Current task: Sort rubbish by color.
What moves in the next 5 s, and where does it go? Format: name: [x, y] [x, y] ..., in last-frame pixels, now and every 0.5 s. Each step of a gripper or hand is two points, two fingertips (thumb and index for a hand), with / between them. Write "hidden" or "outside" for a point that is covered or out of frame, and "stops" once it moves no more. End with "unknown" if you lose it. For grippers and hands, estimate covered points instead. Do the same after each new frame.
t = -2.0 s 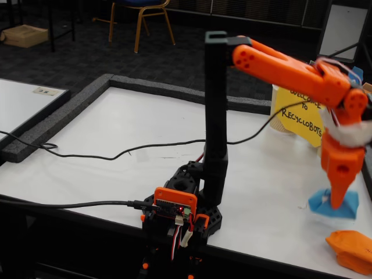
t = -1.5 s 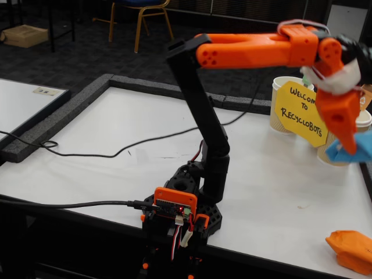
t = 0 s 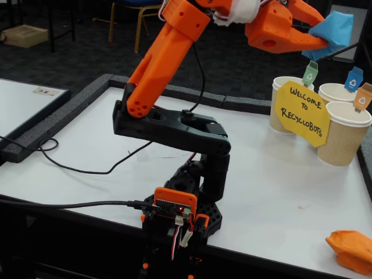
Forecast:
blue paper packet: [330, 35] [311, 30] [284, 39] [263, 49] [274, 53] [285, 57] [300, 57] [323, 54] [340, 59] [347, 75] hidden
gripper: [327, 46]/[327, 42] [312, 39]/[312, 36] [274, 38]/[273, 34] [263, 60]/[262, 57] [283, 64]/[282, 61] [284, 65]/[284, 62] [306, 65]/[305, 62] [332, 61]/[330, 60] [350, 57]/[348, 56] [355, 74]/[352, 73] [356, 74]/[342, 66]

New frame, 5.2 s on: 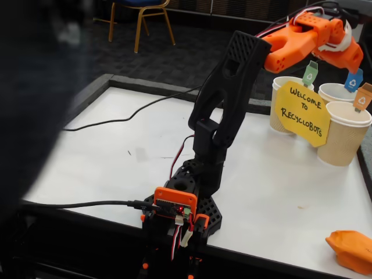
gripper: [356, 71]/[348, 67] [346, 58]/[346, 58] [331, 30]/[331, 30] [305, 26]/[305, 26] [287, 53]/[287, 53] [283, 56]/[283, 56] [304, 79]/[304, 79] [334, 138]/[334, 138] [332, 170]/[332, 170] [362, 198]/[362, 198] [371, 224]/[371, 224]

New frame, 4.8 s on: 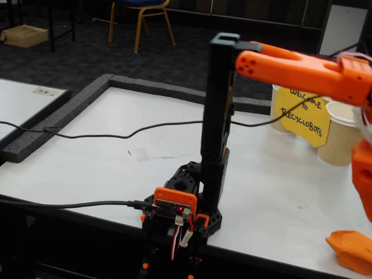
orange paper packet: [353, 252] [353, 252] [350, 256] [348, 259] [348, 259] [348, 259] [348, 259] [348, 259] [348, 259] [348, 255] [349, 231]
gripper: outside outside [367, 242]/[370, 232] outside outside outside outside outside outside outside outside

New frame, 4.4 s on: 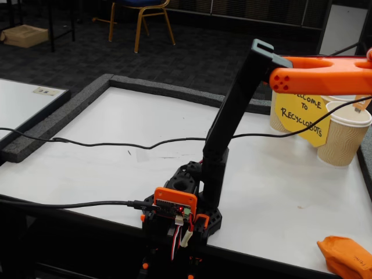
orange paper packet: [348, 259] [349, 236] [351, 213] [351, 199] [350, 198] [349, 198] [349, 198] [351, 199] [353, 199] [350, 207] [350, 207]
gripper: outside outside outside outside [353, 179]/[354, 179] [364, 194]/[362, 182] [359, 202]/[358, 189] [364, 200]/[364, 199] outside outside [351, 195]/[351, 182]

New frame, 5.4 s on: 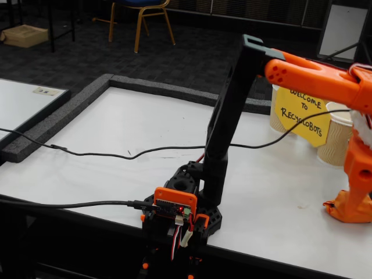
orange paper packet: [350, 207] [357, 225] [359, 225] [364, 224] [360, 227] [244, 190] stops
gripper: [348, 213]/[351, 200] [353, 218]/[353, 218] [352, 218]/[354, 212] outside outside [369, 221]/[369, 221] outside [365, 95]/[365, 95] [314, 135]/[314, 135] [290, 172]/[290, 172] [271, 174]/[271, 174]

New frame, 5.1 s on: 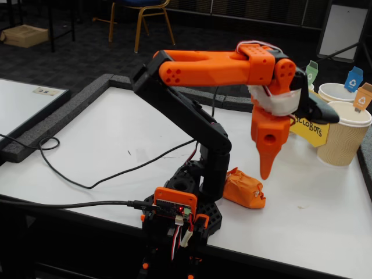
orange paper packet: [244, 189] [244, 189] [242, 188] [240, 187] [240, 187] [244, 188] [262, 192] [298, 201] [317, 206] stops
human hand: outside outside outside outside outside [213, 232]/[234, 229] [267, 234]/[259, 207] [174, 179]/[197, 148] outside outside outside
gripper: [265, 177]/[265, 177] [256, 185]/[256, 184] [259, 190]/[262, 176] [270, 191]/[270, 190] [318, 152]/[318, 152] [320, 158]/[320, 158] [311, 173]/[311, 173] [320, 170]/[320, 170] [311, 176]/[311, 176] [308, 167]/[308, 167] [325, 172]/[325, 172]

